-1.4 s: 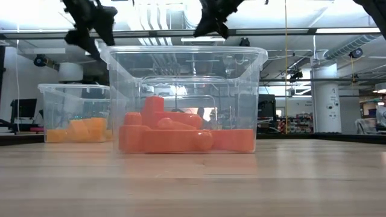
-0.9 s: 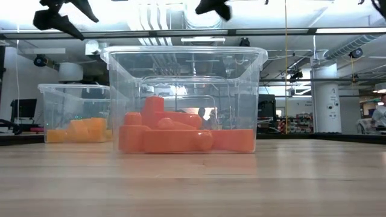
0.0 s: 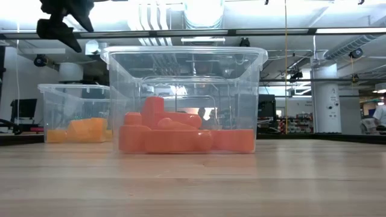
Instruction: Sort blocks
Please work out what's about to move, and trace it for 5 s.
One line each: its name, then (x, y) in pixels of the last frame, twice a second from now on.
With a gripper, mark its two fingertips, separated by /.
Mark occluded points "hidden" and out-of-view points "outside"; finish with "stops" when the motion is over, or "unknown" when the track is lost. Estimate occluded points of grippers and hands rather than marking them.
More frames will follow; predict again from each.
left gripper: (81, 52)/(92, 31) (75, 45)/(83, 22) (73, 43)/(81, 20) (72, 42)/(80, 19) (72, 42)/(79, 18) (75, 41)/(83, 17) outside outside outside outside outside
right gripper: outside (341, 23)/(370, 24) (335, 21)/(364, 28) (328, 18)/(358, 32) (320, 16)/(351, 36) outside outside outside outside outside outside

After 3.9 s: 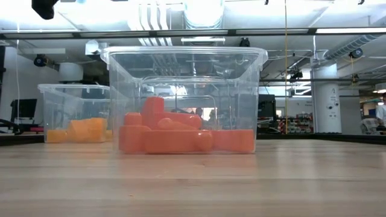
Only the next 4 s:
right gripper: outside outside outside (305, 18)/(323, 60) (298, 32)/(321, 70) stops

